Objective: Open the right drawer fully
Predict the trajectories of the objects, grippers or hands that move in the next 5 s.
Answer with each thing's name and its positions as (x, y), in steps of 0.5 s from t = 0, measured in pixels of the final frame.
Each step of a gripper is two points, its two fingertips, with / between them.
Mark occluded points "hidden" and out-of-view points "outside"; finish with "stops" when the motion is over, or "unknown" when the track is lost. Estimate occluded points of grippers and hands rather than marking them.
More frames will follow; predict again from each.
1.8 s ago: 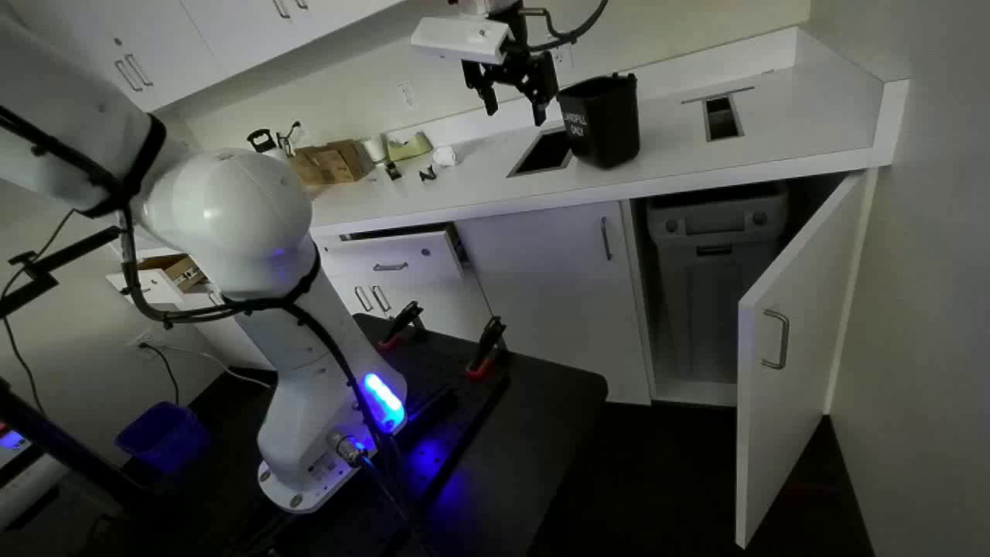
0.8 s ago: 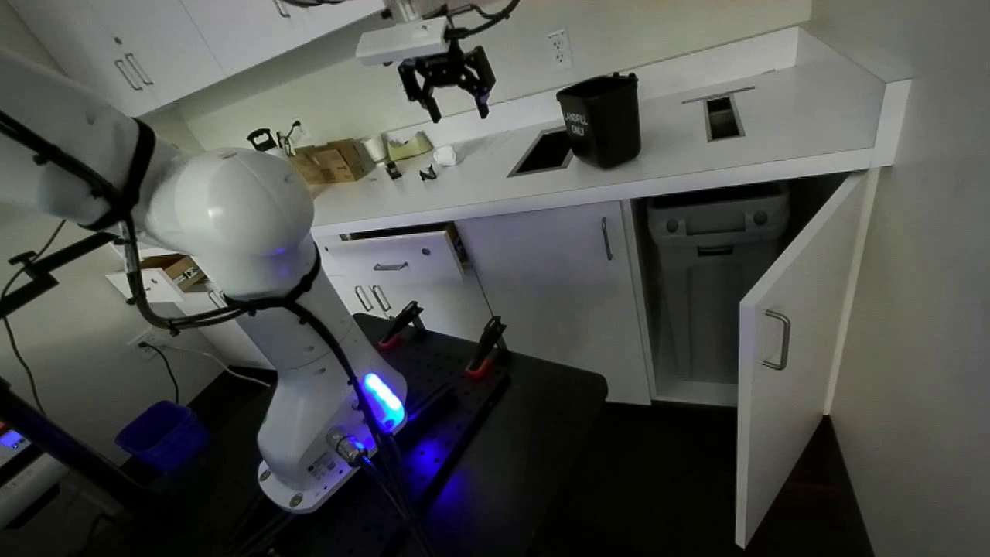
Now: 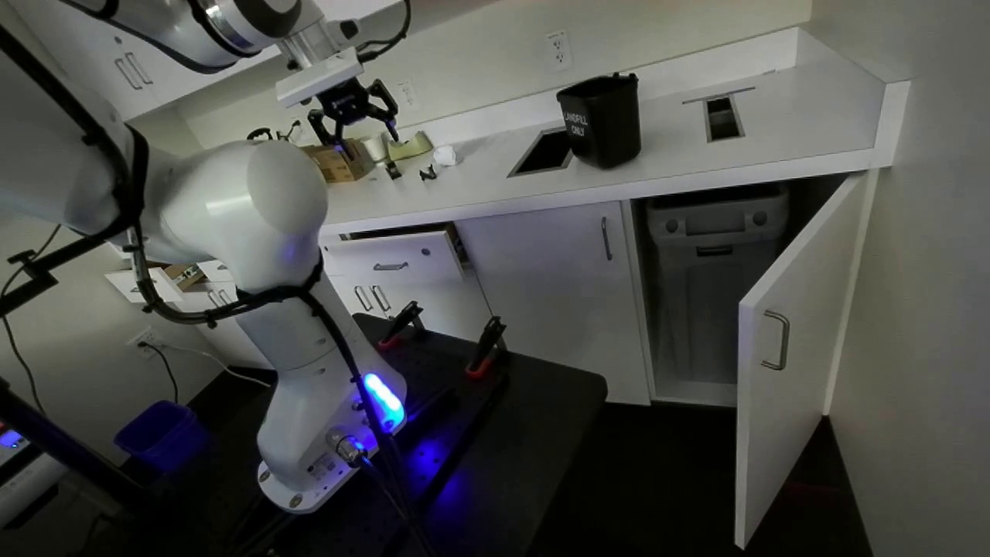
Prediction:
gripper: (396, 139)/(356, 158) (394, 140)/(354, 159) (343, 166)/(311, 192) (322, 195)/(294, 223) (323, 196)/(296, 225) (315, 206)/(305, 244) (332, 206)/(329, 244) (334, 209)/(330, 246) (335, 219)/(341, 254) (352, 255)/(356, 285) (353, 261)/(358, 290)

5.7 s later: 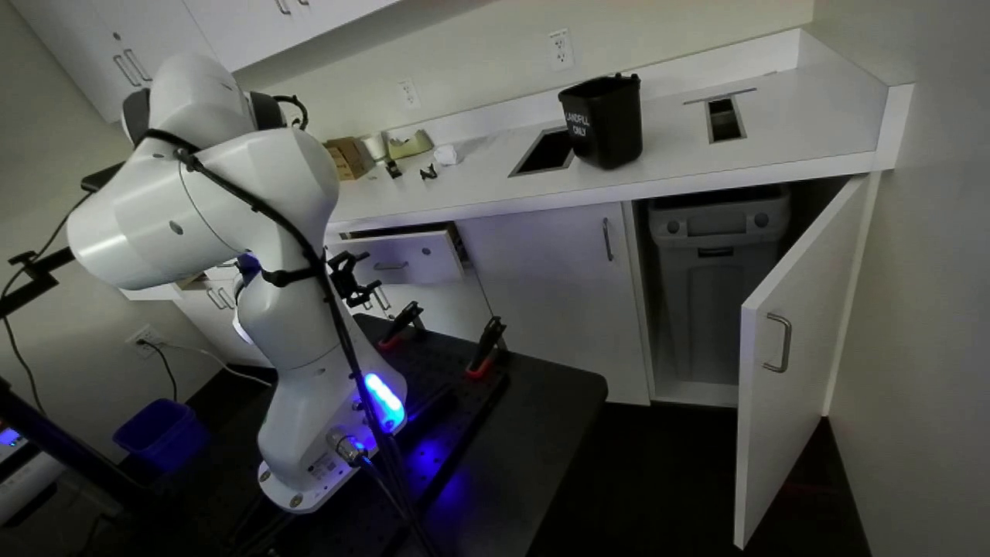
white drawer with metal handle: (396, 258) (396, 258) (396, 258) (396, 258) (396, 258) (395, 260) (389, 267) (384, 273) stops
gripper: (369, 255)/(380, 282) (373, 255)/(383, 280) (374, 252)/(384, 276) (381, 260)/(385, 270) (384, 267)/(385, 270) (380, 271)/(381, 274) (365, 288)/(366, 290) (349, 306)/(350, 309) (333, 323)/(335, 325) (318, 313)/(327, 329) (285, 281)/(300, 312)

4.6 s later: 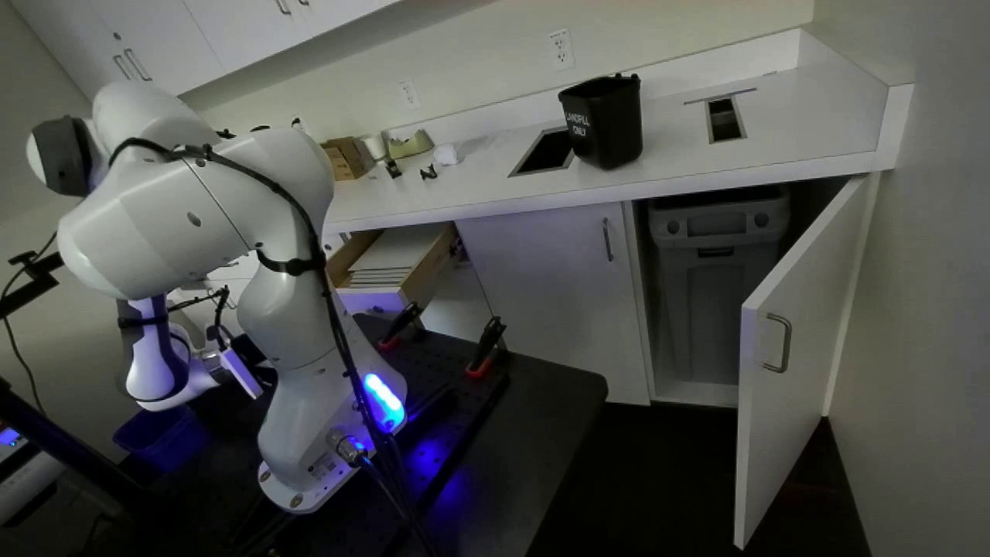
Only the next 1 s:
gripper: (311, 309)/(322, 329) (284, 273)/(297, 305) (305, 233)/(309, 267)

